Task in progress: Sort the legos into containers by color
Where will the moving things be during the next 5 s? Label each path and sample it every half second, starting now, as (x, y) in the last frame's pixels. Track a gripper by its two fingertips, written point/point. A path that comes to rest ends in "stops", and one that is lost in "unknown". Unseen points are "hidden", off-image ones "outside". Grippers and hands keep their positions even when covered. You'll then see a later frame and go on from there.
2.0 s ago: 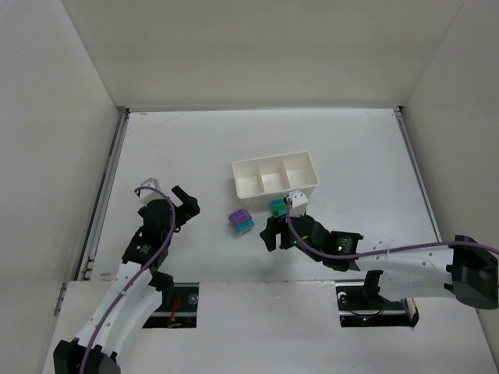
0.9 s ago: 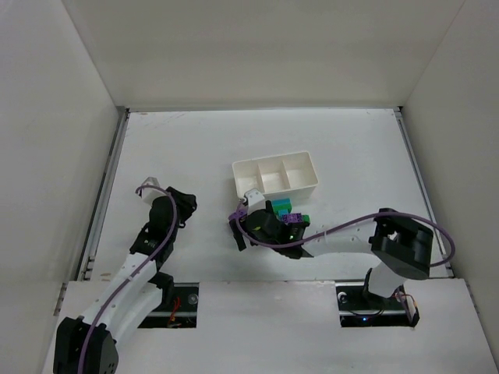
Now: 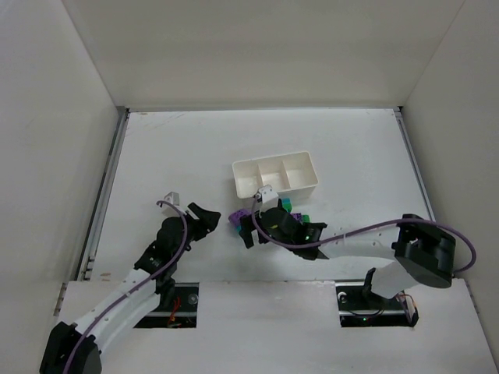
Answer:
flat purple lego: (239, 216) (239, 216) hidden hidden hidden (243, 188) (240, 191) (241, 193) (241, 195) (243, 196) (244, 198)
rounded purple lego: (241, 220) (241, 220) hidden hidden (245, 197) (243, 192) (240, 195) (241, 197) stops
rounded teal lego: (244, 226) (244, 226) hidden hidden hidden (246, 200) (243, 203) (244, 206) stops
robot's left gripper: (205, 219)/(218, 213) (205, 219)/(218, 212) (204, 219)/(216, 212) (203, 220)/(215, 212) (213, 208)/(223, 202) (236, 213)/(247, 211) (233, 208)/(244, 207) (233, 209)/(244, 207) (236, 209)/(245, 208) stops
robot's right gripper: (240, 231)/(263, 220) (228, 225)/(250, 214) (228, 221)/(251, 209) (233, 220)/(250, 211) (238, 198)/(256, 193) (238, 189)/(252, 191) (235, 193)/(248, 196) (235, 196)/(248, 199) (233, 198)/(247, 200) (233, 200)/(249, 203) (238, 197)/(254, 199)

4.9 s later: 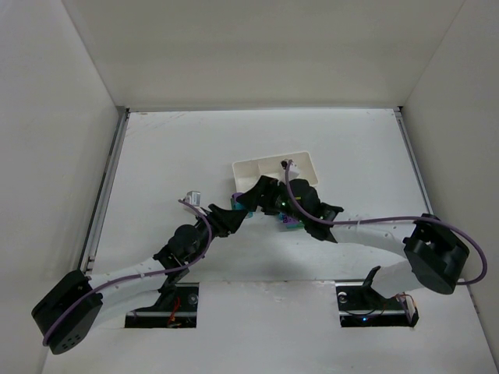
rounded purple lego: (242, 200) (241, 200) (242, 202) (242, 202) (238, 196) (233, 193) (221, 185) (224, 190) (242, 199) (245, 200) hidden
rounded teal lego: (243, 209) (243, 209) (243, 211) (243, 211) (240, 207) (236, 203) (224, 195) (227, 200) (242, 210) (246, 212) (246, 213)
flat green lego: (236, 208) (235, 208) (235, 209) (235, 210) (232, 205) (228, 201) (215, 194) (218, 198) (234, 206) (237, 208) (238, 209)
robot's left gripper: (237, 211)/(245, 209) (236, 212)/(245, 210) (235, 213)/(245, 211) (236, 214)/(245, 212) (233, 209)/(242, 208) (229, 205)/(238, 204) (207, 197)/(218, 193) (216, 203)/(227, 200) (235, 211)/(245, 212) (238, 212)/(248, 214) (239, 213)/(249, 215)
robot's right gripper: (237, 198)/(254, 200) (241, 198)/(254, 199) (241, 200)/(256, 201) (241, 202)/(253, 203) (250, 196)/(261, 198) (276, 171)/(288, 175) (253, 169)/(267, 171) (244, 172)/(262, 176) (252, 179)/(269, 180) (239, 203)/(256, 203) (237, 199)/(252, 199)

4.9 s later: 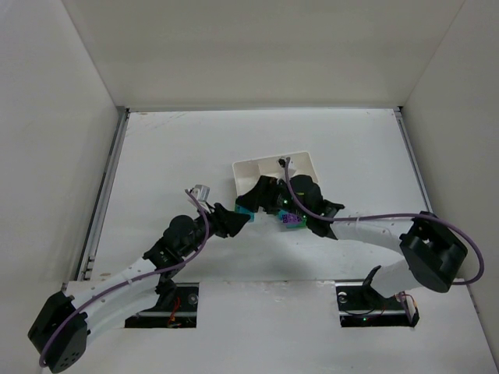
rounded purple lego: hidden hidden (247, 200) (245, 197) (245, 196) (247, 196) (252, 195) hidden (246, 185) stops
rounded teal lego: (246, 213) (246, 213) (245, 211) (244, 208) (244, 208) (241, 205) (236, 203) (232, 202) (230, 200) (238, 199) (249, 206)
flat green lego: (238, 210) (238, 208) (237, 205) (236, 203) (235, 203) (232, 200) (228, 197) (223, 198) (223, 197) (232, 199) (243, 210)
robot's left gripper: (239, 212)/(248, 215) (239, 213)/(248, 215) (235, 209)/(244, 210) (236, 207)/(246, 209) (235, 207)/(245, 209) (234, 208)/(244, 210) (227, 202)/(237, 203) (222, 201)/(232, 200) (223, 203)/(231, 199) (228, 197)/(235, 191) (244, 212)/(250, 205)
robot's right gripper: (237, 200)/(252, 200) (240, 196)/(249, 197) (241, 193)/(251, 195) (239, 195)/(251, 198) (239, 195)/(249, 198) (243, 196)/(251, 199) (249, 190)/(257, 194) (251, 173)/(263, 175) (248, 173)/(266, 175) (256, 203)/(266, 198) (247, 220)/(261, 204)

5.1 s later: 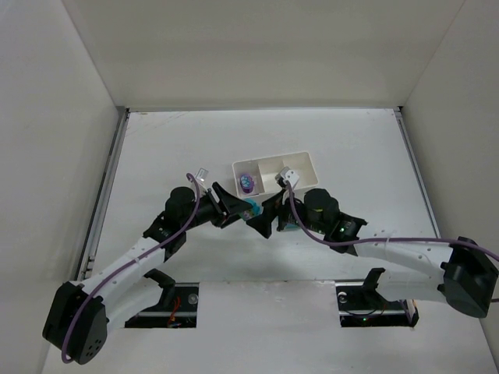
rounded teal lego: (251, 209) (252, 211) (252, 207) (252, 193) (251, 181) (251, 175) (249, 178) (249, 178) (265, 180) (285, 168) (298, 168)
flat green lego: (245, 213) (245, 216) (244, 211) (245, 196) (242, 183) (242, 178) (240, 180) (240, 178) (226, 172) (237, 183) (261, 184)
robot's left gripper: (245, 213)/(251, 206) (247, 216)/(253, 209) (241, 208)/(249, 200) (228, 200)/(234, 198) (236, 200)/(246, 201) (236, 191)/(248, 193) (237, 185)/(248, 187) (236, 183)/(241, 184) (225, 177)/(230, 178) (240, 191)/(244, 191) (263, 193)/(268, 193)
robot's right gripper: (246, 221)/(261, 204) (247, 219)/(255, 210) (246, 216)/(252, 211) (248, 196)/(253, 196) (250, 178)/(253, 182) (248, 174)/(250, 180) (245, 177)/(246, 184) (247, 176)/(247, 183) (263, 178)/(264, 184) (281, 168)/(288, 171) (294, 170)/(303, 172)

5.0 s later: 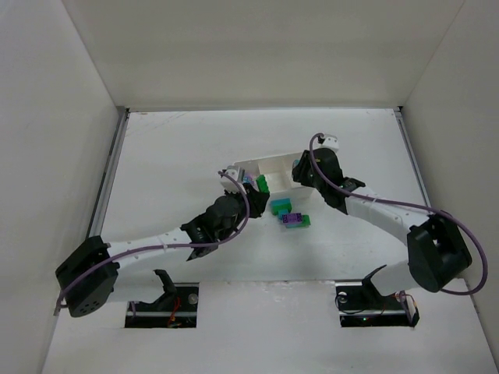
rounded teal lego: (299, 168) (297, 178) (297, 182) stops
flat green lego: (262, 184) (274, 178) hidden hidden (272, 178) stops
purple lego brick: (292, 218) (292, 218) (292, 218) (292, 218) (292, 218) hidden hidden hidden hidden hidden (271, 209)
teal lego brick: (294, 224) (294, 224) (294, 224) (294, 224) (294, 224) hidden hidden hidden hidden hidden (267, 215)
long green lego: (299, 221) (299, 221) (299, 221) (299, 221) hidden hidden hidden hidden hidden hidden (267, 217)
robot's left gripper: (263, 193)/(268, 193) (272, 187)/(276, 187) (279, 180)/(284, 179) (274, 183)/(281, 182) (251, 208)/(259, 208) (244, 213)/(255, 212) (241, 214)/(251, 213) (240, 213)/(251, 213) (239, 216)/(251, 215) (243, 221)/(257, 223) (243, 213)/(258, 222)
robot's right gripper: (294, 170)/(303, 172) (300, 162)/(314, 165) (314, 182)/(324, 186) (297, 206)/(307, 207) (277, 217)/(302, 213) (280, 215)/(301, 211) (279, 217)/(304, 213) (283, 219)/(309, 215) (284, 219)/(303, 216) (279, 208)/(298, 206) (262, 208)/(275, 210)

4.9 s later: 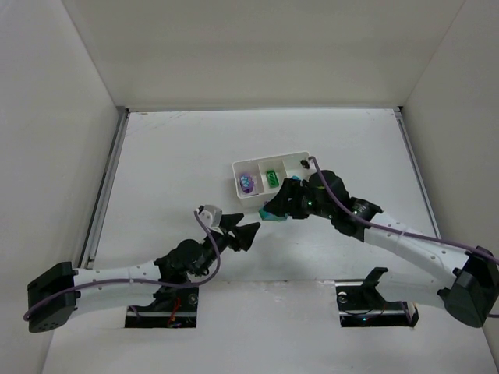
purple lego brick: (273, 208) (260, 216) (257, 213) (260, 214) (269, 209) hidden hidden hidden (248, 185) (249, 188) (251, 191)
teal lego brick: (269, 213) (255, 221) (250, 219) (254, 220) (252, 216) (238, 204) (221, 192) (205, 179) (208, 179) (213, 181) (223, 183)
long green lego: (270, 216) (256, 225) (250, 223) (253, 224) (252, 221) (239, 210) (224, 197) (209, 184) (213, 185) (218, 187) (227, 190)
robot's left gripper: (243, 213)/(258, 221) (245, 216)/(262, 228) (249, 215)/(260, 223) (253, 218)/(262, 224) (250, 214)/(259, 220) (236, 211)/(245, 214) (215, 202)/(225, 203) (203, 183)/(212, 181) (216, 186)/(224, 186) (216, 186)/(224, 185) (225, 190)/(232, 190)
robot's right gripper: (265, 208)/(279, 209) (252, 213)/(264, 218) (250, 211)/(259, 217) (254, 210)/(263, 216) (264, 204)/(273, 210) (261, 189)/(275, 191) (251, 181)/(266, 181) (244, 177)/(260, 177) (240, 179)/(256, 179) (239, 178)/(258, 177) (244, 177)/(264, 176)

